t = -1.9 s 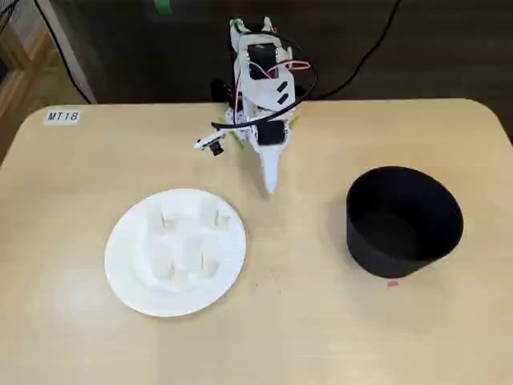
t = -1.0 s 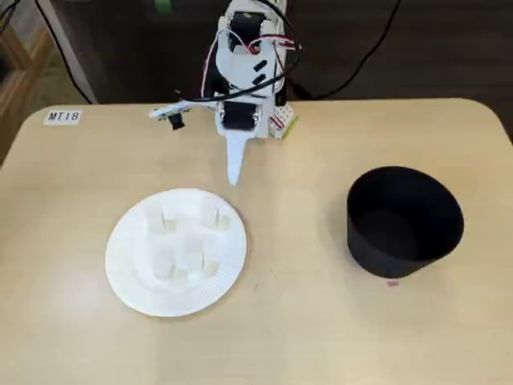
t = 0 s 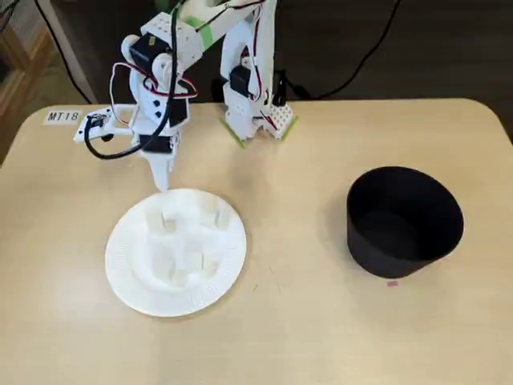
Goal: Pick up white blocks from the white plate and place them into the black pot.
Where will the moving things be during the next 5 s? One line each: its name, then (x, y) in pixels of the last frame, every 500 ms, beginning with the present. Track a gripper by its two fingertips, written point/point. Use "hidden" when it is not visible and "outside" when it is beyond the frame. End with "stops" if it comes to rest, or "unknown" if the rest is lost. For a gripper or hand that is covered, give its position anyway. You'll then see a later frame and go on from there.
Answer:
white block: (155, 218) (155, 218) (155, 218) (160, 204) (167, 180) (272, 183) (402, 193) (395, 206) (390, 216) stops
white robot gripper: (163, 188)/(163, 191) (162, 204)/(160, 217) (161, 209)/(157, 233) (164, 199)/(157, 220) (171, 184)/(158, 192) (273, 191)/(273, 193) (399, 204)/(417, 202) (345, 206)/(355, 207) (269, 209)/(271, 211) (207, 228)/(207, 234) (195, 240)/(195, 257)

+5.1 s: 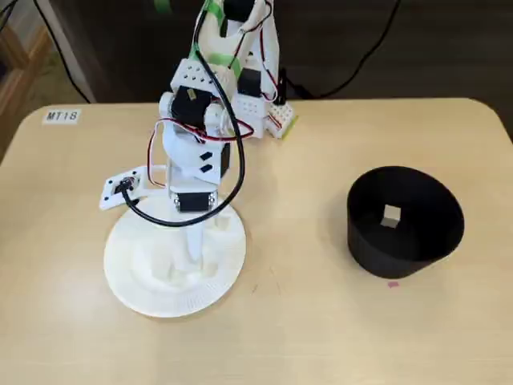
white block: (193, 255) (193, 255) (191, 263) (225, 265) (400, 191) (396, 191) (404, 218) (412, 244) (414, 249) stops
white robot gripper: (196, 241)/(195, 261) (196, 247)/(196, 278) (193, 256)/(195, 280) (224, 266)/(229, 278) (395, 203)/(418, 196) (387, 198)/(411, 195) (306, 192)/(319, 192) (224, 186)/(226, 188) (209, 203)/(206, 222) (209, 210)/(203, 239) (205, 211)/(199, 234)

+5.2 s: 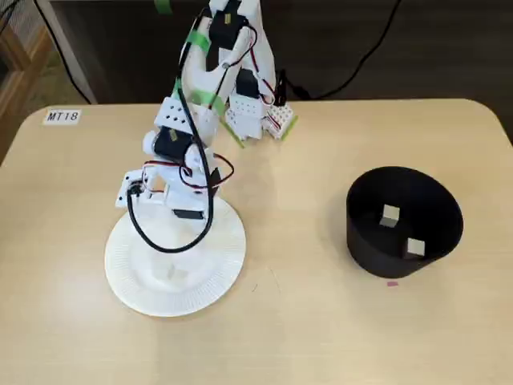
white block: hidden (233, 256) (337, 202) (401, 191) (403, 220) (395, 235) stops
white block: (163, 264) (163, 264) (163, 264) (163, 264) (163, 264) (163, 264) (163, 264) (163, 264) (163, 264) (163, 264) (219, 245)
white robot gripper: (204, 211)/(197, 230) (232, 258)/(236, 267) (331, 215)/(352, 209) (395, 195)/(421, 186) (368, 192)/(407, 185) (258, 204)/(259, 206) (181, 218)/(175, 228) (170, 242)/(158, 264) (167, 256)/(152, 286) (167, 259)/(155, 284) (220, 244)/(217, 259)

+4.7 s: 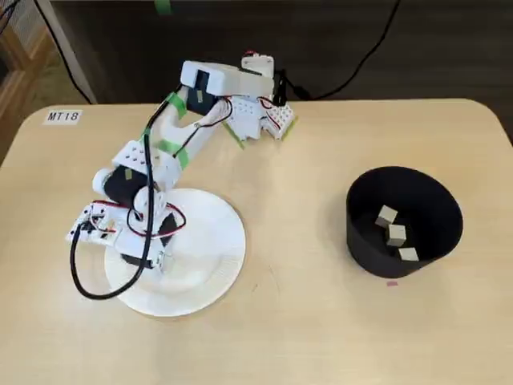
white block: (163, 264) (256, 232) (348, 200) (401, 192) (394, 221) (371, 241) stops
white robot gripper: (167, 260)/(156, 278) (255, 233)/(257, 246) (343, 206)/(357, 213) (394, 199)/(421, 202) (390, 222)/(429, 223) (391, 154)/(395, 154) (258, 72)/(260, 75) (262, 145)/(263, 147) (264, 189)/(265, 192) stops

